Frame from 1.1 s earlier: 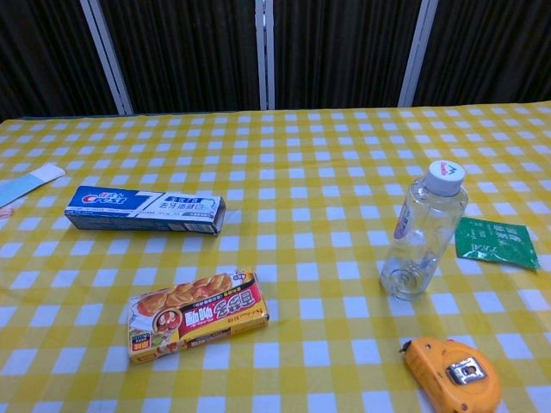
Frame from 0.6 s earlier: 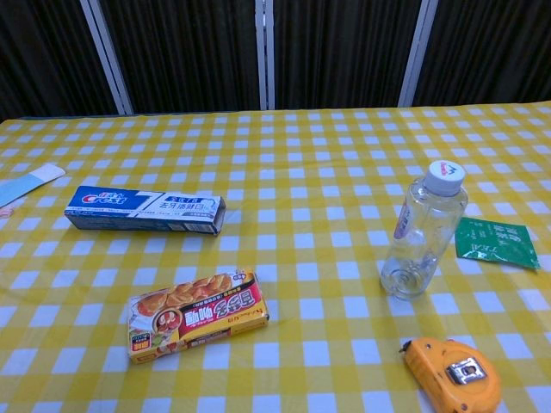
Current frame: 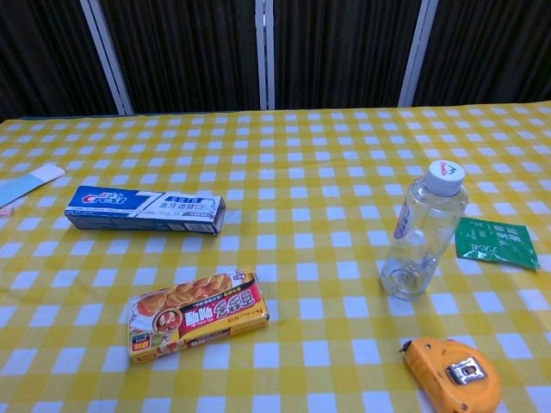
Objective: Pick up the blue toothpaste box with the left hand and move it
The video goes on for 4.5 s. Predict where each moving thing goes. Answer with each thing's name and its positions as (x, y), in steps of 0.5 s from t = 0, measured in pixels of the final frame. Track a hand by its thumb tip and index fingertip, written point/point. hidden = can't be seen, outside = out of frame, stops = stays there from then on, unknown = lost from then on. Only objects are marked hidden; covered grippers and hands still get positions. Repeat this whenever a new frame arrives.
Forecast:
blue toothpaste box: (146, 209) (146, 209) (146, 209) (143, 216) (137, 194) (113, 119) (80, 23) (78, 8) (133, 153) (108, 244)
blue and white toothpaste tube: hidden hidden hidden hidden hidden hidden (155, 85) (167, 164) (163, 185) (161, 186)
five-fingered robot hand: outside (42, 210)/(84, 144) (74, 222)/(115, 161) (115, 235)/(144, 191) (128, 212)/(146, 176) outside outside outside (77, 143)/(128, 46) (50, 198)/(92, 97)

